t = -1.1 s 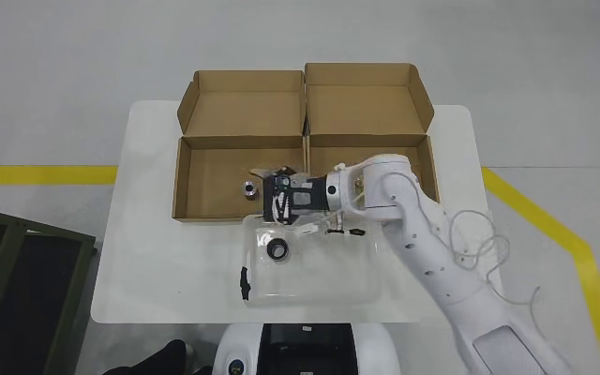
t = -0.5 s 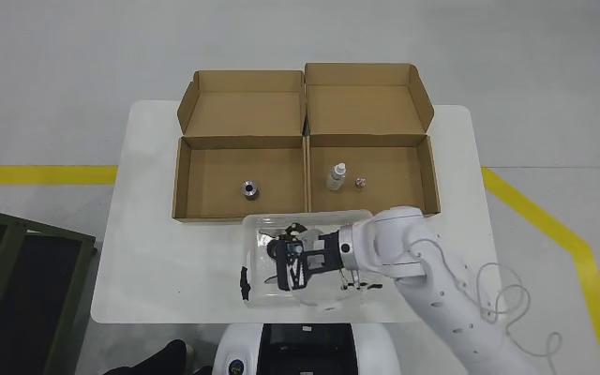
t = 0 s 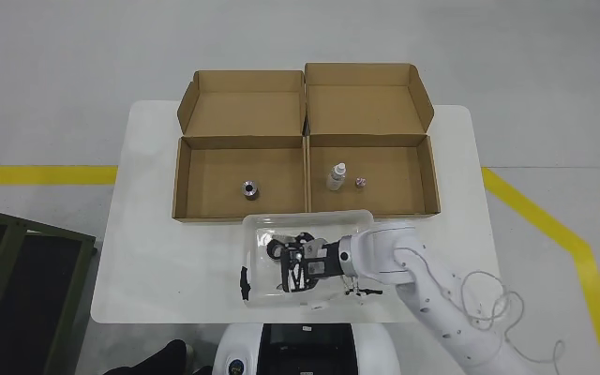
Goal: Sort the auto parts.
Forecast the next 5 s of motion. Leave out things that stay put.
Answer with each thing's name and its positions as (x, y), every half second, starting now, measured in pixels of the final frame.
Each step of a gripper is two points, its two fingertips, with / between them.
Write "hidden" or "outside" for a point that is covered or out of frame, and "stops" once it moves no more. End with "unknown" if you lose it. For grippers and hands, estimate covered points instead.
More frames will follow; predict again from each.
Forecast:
black cylindrical sleeve: (277, 249) (277, 249) (276, 248) (275, 247) (276, 233) (290, 196) (328, 164) (330, 161) (320, 168) (289, 189) (284, 188)
robot's right gripper: (280, 289)/(277, 235) (278, 280)/(279, 227) (272, 272)/(273, 232) (269, 260)/(271, 234) (268, 246)/(271, 216) (283, 210)/(290, 176) (319, 179)/(332, 143) (342, 159)/(359, 123) (295, 191)/(306, 157) (280, 200)/(288, 173) (269, 195)/(274, 169)

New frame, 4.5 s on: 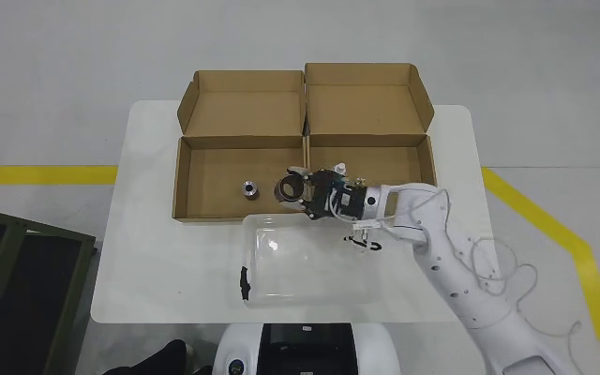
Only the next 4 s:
robot's right gripper: (280, 200)/(288, 173) (269, 195)/(274, 169) (263, 193)/(266, 169) (263, 195)/(266, 172) (265, 197)/(268, 172) (258, 193)/(268, 134) (286, 200)/(309, 136) (347, 217)/(389, 162) (398, 239)/(454, 193)

